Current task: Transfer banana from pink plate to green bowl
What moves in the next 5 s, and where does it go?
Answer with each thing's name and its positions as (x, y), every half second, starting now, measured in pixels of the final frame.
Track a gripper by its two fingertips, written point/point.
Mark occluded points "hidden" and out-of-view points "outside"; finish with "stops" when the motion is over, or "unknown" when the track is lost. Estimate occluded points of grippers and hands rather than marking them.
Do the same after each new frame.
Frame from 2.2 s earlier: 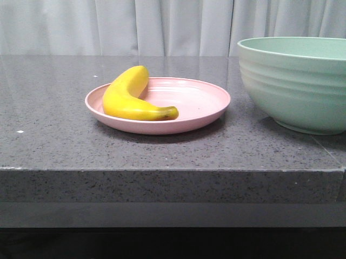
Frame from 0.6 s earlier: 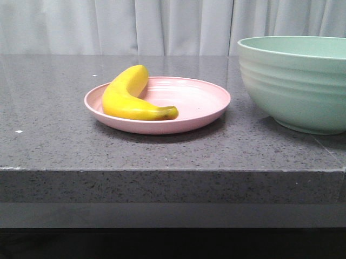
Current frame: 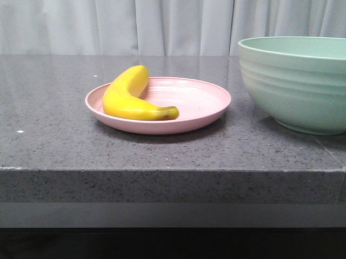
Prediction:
yellow banana: (131, 98) (131, 98) (131, 98) (131, 98) (131, 99) (131, 97) (143, 54) (149, 20) (145, 16) (148, 19) (152, 22)
robot's left gripper: outside outside outside/(28, 21) (80, 78)/(120, 76) (99, 104)/(130, 103) (110, 102)/(134, 102) (122, 64)/(140, 63) (145, 4)/outside (143, 6)/(165, 1) (145, 3)/outside (144, 1)/outside

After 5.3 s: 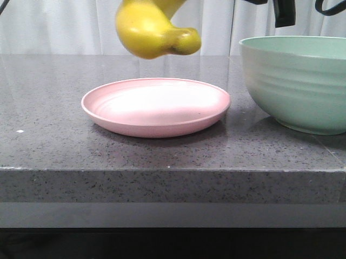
yellow banana: (155, 24) (230, 13) (299, 36) (302, 50) (294, 55) (295, 57) stops
robot's left gripper: (137, 3)/outside (136, 3)/outside (135, 4)/outside (135, 5)/outside (134, 6)/outside outside outside outside outside outside outside
robot's right gripper: outside outside outside (307, 1)/(322, 5) outside outside outside outside outside stops

